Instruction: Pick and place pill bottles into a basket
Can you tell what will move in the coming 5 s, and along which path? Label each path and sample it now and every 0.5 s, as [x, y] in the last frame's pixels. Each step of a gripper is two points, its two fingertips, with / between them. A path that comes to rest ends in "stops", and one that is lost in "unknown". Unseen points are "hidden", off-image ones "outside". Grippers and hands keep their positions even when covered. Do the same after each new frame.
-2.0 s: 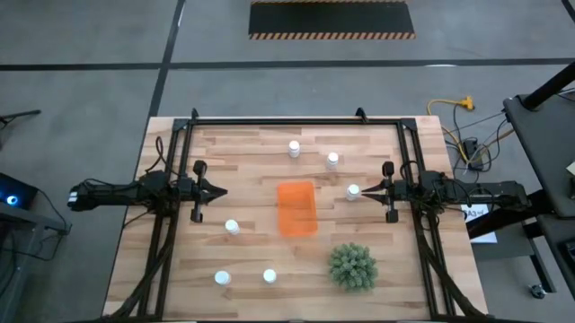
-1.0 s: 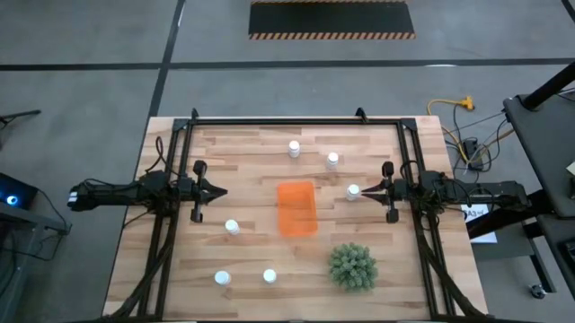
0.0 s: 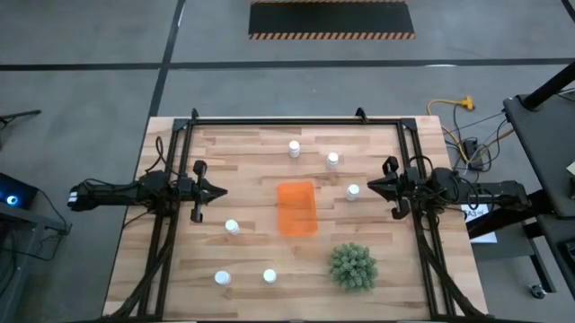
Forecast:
robot's right gripper: [368, 185]/[367, 184] [368, 181]/[368, 179] [395, 167]/[394, 165] [413, 161]/[412, 159] [419, 147]/[419, 145] [424, 124]/[424, 122] [429, 102]/[430, 100] [415, 106]/[416, 104] [403, 111]/[404, 110] [389, 116]/[390, 114] [369, 126]/[370, 124]

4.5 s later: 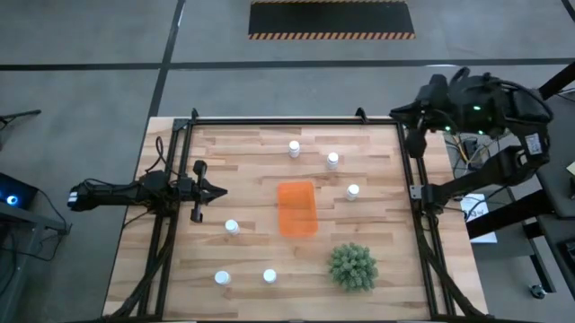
robot's right gripper: [389, 116]/[390, 114] [369, 126]/[370, 124] [365, 142]/[365, 140] [361, 157]/[361, 156] [360, 169]/[360, 168] [361, 178]/[360, 168] [356, 189]/[356, 172] [355, 194]/[354, 177] [352, 199]/[351, 183] stops

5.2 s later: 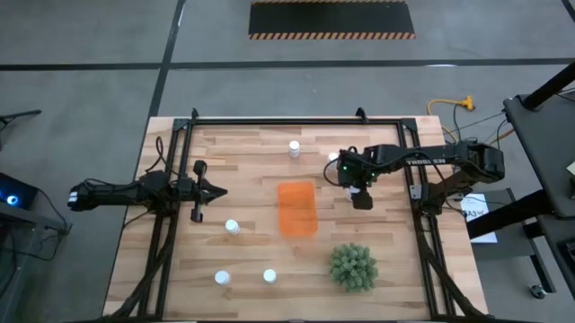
white pill bottle: [352, 192] [352, 192] [351, 188] [351, 185] [343, 189] [333, 195] [324, 201] hidden hidden hidden hidden
robot's right gripper: [351, 198]/[349, 185] [351, 197]/[350, 185] [351, 195]/[350, 187] [350, 190]/[350, 182] [348, 183]/[348, 174] [352, 188]/[352, 179] [329, 201]/[326, 192] [314, 219]/[311, 210] [309, 224]/[306, 216] stops

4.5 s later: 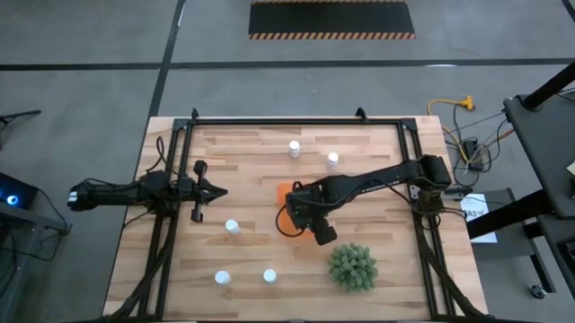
robot's right gripper: [309, 226]/[306, 218] [309, 227]/[305, 219] [309, 226]/[305, 218] [310, 227]/[306, 219] [310, 228]/[305, 218] [308, 227]/[303, 217] [312, 222]/[307, 212] [319, 199]/[315, 189] [329, 179]/[326, 169] [330, 166]/[328, 156] [330, 161]/[329, 151]

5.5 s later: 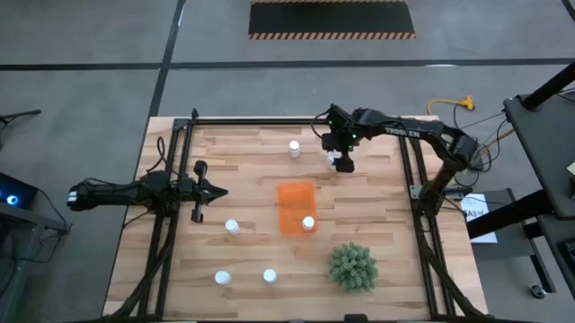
white pill bottle: [332, 161] [332, 161] [332, 161] [330, 166] [325, 178] [320, 193] [313, 200] [308, 204] [306, 207] stops
robot's right gripper: [331, 165]/[330, 149] [331, 166]/[329, 152] [331, 165]/[330, 156] [332, 167]/[331, 160] [325, 183]/[323, 175] [320, 198]/[317, 190] [313, 203]/[310, 194] [308, 204]/[304, 196] [307, 209]/[304, 201] [306, 212]/[302, 203] [306, 209]/[301, 197]

